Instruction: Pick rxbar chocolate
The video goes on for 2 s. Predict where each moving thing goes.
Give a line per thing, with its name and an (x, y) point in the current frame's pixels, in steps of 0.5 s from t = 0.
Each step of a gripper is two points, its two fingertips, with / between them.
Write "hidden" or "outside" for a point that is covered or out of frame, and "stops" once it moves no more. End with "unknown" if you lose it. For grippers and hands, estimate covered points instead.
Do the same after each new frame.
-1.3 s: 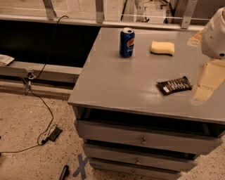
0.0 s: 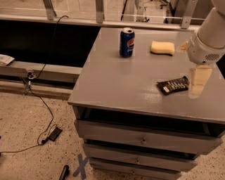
robot gripper: (178, 50)/(193, 96) (168, 60)/(190, 101) (166, 68)/(186, 100) (167, 74)/(180, 97) (167, 81)/(175, 94)

